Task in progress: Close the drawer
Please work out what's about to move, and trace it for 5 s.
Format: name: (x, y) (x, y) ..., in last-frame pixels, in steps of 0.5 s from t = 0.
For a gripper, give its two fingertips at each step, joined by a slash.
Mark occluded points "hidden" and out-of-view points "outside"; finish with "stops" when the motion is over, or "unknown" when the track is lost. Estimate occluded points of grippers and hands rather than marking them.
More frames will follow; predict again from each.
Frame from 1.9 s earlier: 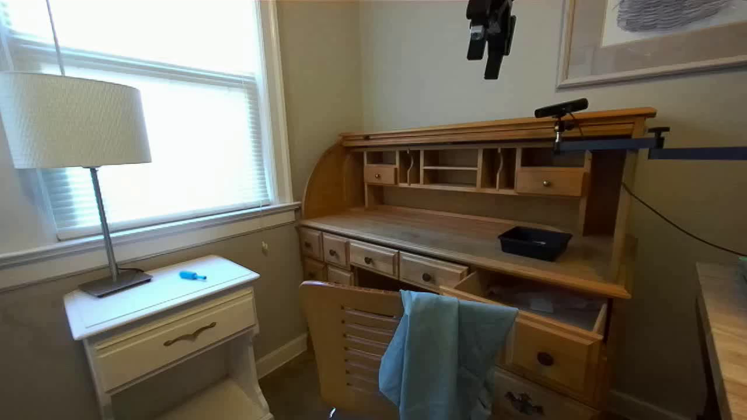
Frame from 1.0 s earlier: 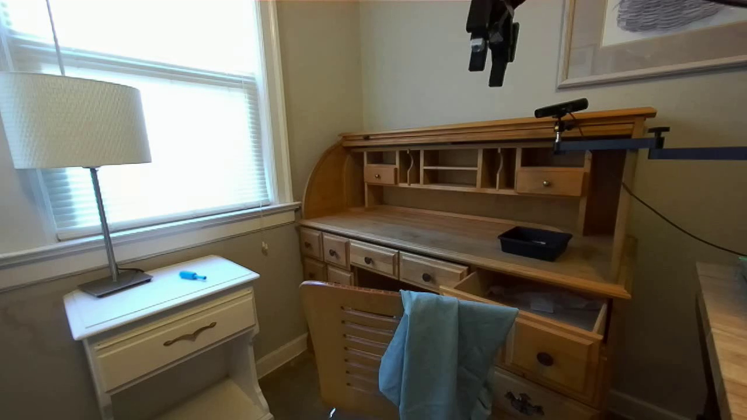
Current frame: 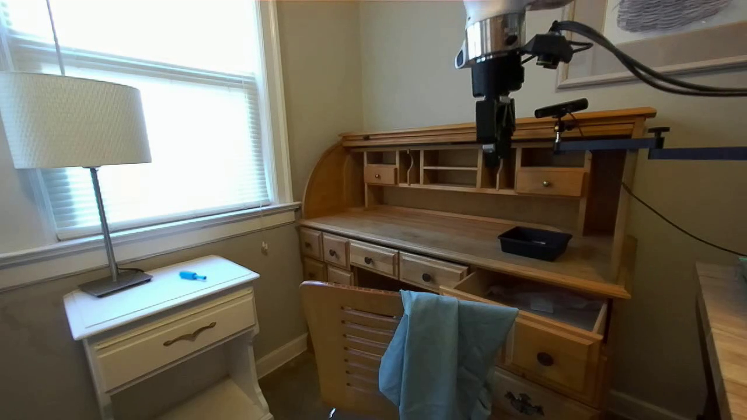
gripper: (504, 158)/(490, 166) (509, 171)/(496, 182) (503, 186)/(491, 202) (526, 233)/(514, 254) (533, 252)/(516, 276) (522, 248)/(506, 274) (530, 267)/(513, 296) (534, 272)/(518, 300) (523, 278)/(519, 292) (519, 284)/(517, 288) (497, 297)/(497, 298)

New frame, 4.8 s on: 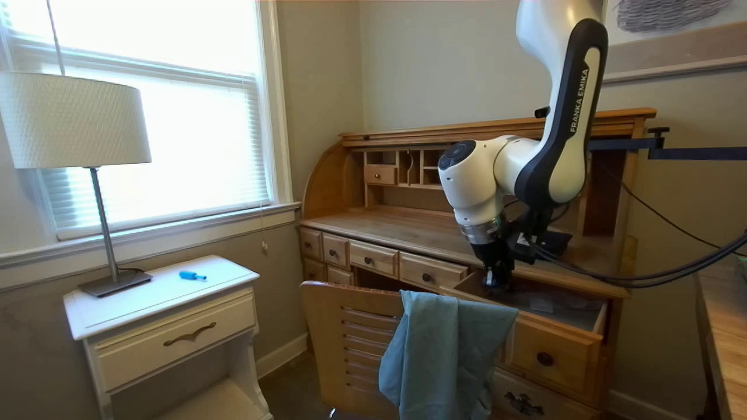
wide wooden desk drawer: (532, 325) (532, 325) (532, 325) (532, 325) (535, 323) (538, 320) (539, 318) (539, 318) (539, 318) (541, 316) (543, 313)
gripper: (508, 290)/(507, 291) (497, 305)/(497, 305) (492, 320)/(492, 320) (506, 332)/(506, 332) (509, 321)/(509, 321) (516, 316)/(516, 317) (518, 316)/(518, 316) (510, 323)/(510, 324) (504, 319)/(504, 320) (521, 309)/(521, 310) (524, 305)/(524, 305)

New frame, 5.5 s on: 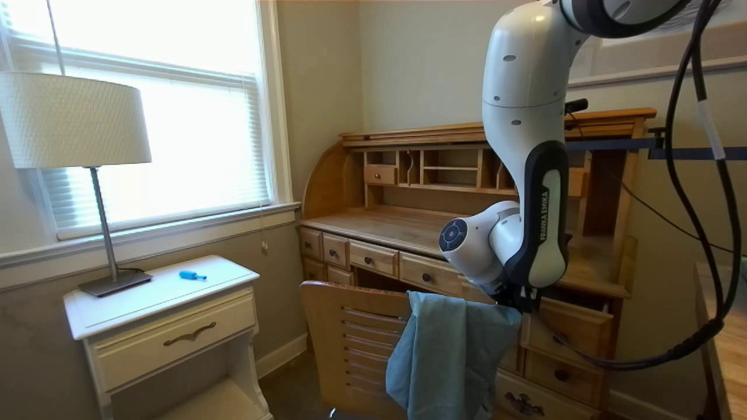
gripper: (524, 309)/(524, 309) (513, 324)/(513, 324) (525, 322)/(525, 322) (529, 316)/(529, 316) (533, 309)/(533, 309) (537, 303)/(537, 304) (537, 303)/(537, 303) (547, 306)/(547, 306) (556, 295)/(556, 296) (536, 282)/(535, 282) (512, 250)/(512, 250)

